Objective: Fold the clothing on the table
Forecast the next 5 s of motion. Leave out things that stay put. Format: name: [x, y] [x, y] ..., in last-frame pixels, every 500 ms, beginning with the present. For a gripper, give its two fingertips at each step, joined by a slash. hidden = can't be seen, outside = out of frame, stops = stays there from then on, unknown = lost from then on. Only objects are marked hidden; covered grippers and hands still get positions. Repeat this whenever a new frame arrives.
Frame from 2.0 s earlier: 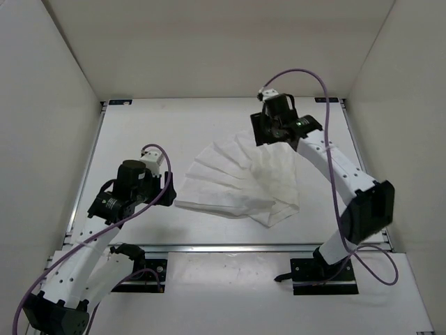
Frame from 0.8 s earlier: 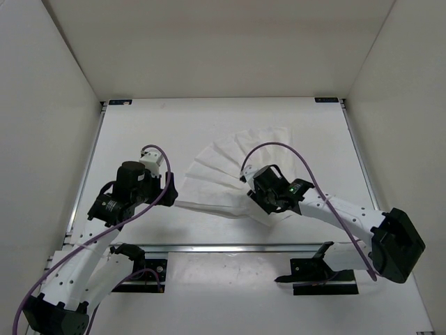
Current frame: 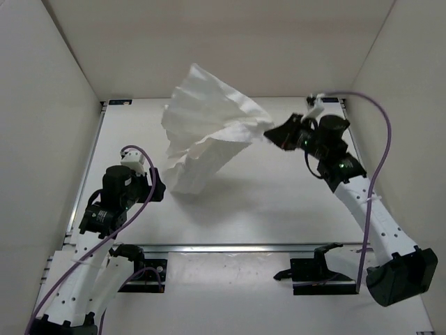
white pleated skirt: [208, 128] [233, 182] [228, 181] [224, 179] [223, 176] [228, 168] [223, 154] [224, 136] [225, 167] [223, 171] [223, 171]
robot's left gripper: [144, 186]/[165, 186] [180, 196]/[193, 196] [201, 206]/[210, 205] [210, 212]/[221, 217] [227, 203]/[235, 209] [207, 145]/[208, 145] [189, 107]/[190, 107] [185, 114]/[185, 114] [175, 203]/[188, 203] [186, 216]/[199, 213] [192, 222]/[201, 216]
robot's right gripper: [264, 133]/[264, 133] [272, 206]/[272, 206] [268, 210]/[268, 210] [266, 202]/[267, 202] [266, 201]/[266, 201] [284, 152]/[284, 152] [261, 113]/[261, 113] [267, 127]/[267, 127] [269, 196]/[276, 199] [272, 205]/[280, 208] [271, 203]/[278, 206]

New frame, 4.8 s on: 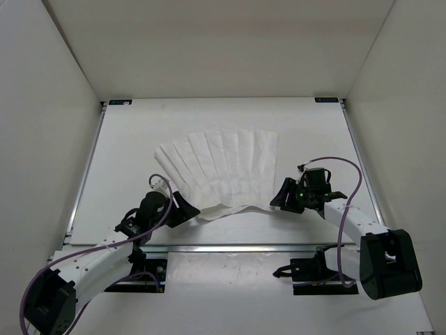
white pleated skirt: [223, 171] [223, 171] [223, 171] [223, 171] [223, 172] [222, 176] [220, 178] [221, 181] [227, 184] [232, 184] [234, 174]
robot's left gripper: [189, 216]/[200, 211] [193, 218]/[199, 210] [194, 212]/[196, 202] [196, 226]/[201, 213] [199, 220]/[199, 220] [193, 219]/[193, 219] [192, 216]/[192, 216] [184, 230]/[184, 230] [185, 220]/[185, 220] [185, 199]/[185, 199] [189, 177]/[189, 177]
robot's right gripper: [271, 204]/[279, 207] [270, 202]/[278, 205] [269, 203]/[277, 206] [269, 202]/[276, 205] [271, 205]/[271, 205] [272, 207]/[277, 209] [264, 217]/[270, 219] [270, 218]/[270, 218] [278, 219]/[278, 219] [284, 206]/[284, 206] [283, 182]/[283, 183]

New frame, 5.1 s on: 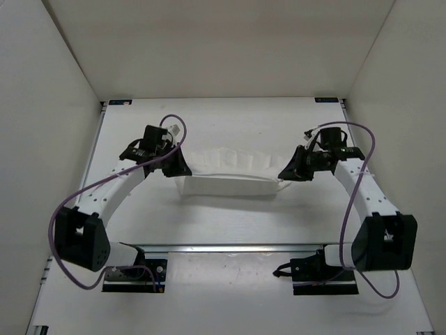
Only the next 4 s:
white pleated skirt: [234, 172] [236, 170] [236, 170] [238, 169] [241, 168] [235, 165] [229, 166] [226, 167] [225, 166]
robot's left gripper: [189, 172]/[190, 172] [174, 134]/[187, 128] [172, 180]/[188, 174] [176, 189]/[191, 183] [194, 186]/[194, 186] [210, 183]/[210, 183] [210, 183]/[210, 183] [208, 185]/[210, 184] [195, 191]/[206, 185]
robot's right gripper: [281, 177]/[281, 177] [285, 139]/[291, 143] [282, 180]/[291, 187] [280, 179]/[286, 187] [290, 184]/[290, 184] [272, 146]/[272, 146] [221, 171]/[221, 171] [208, 176]/[209, 176] [212, 172]/[217, 171]

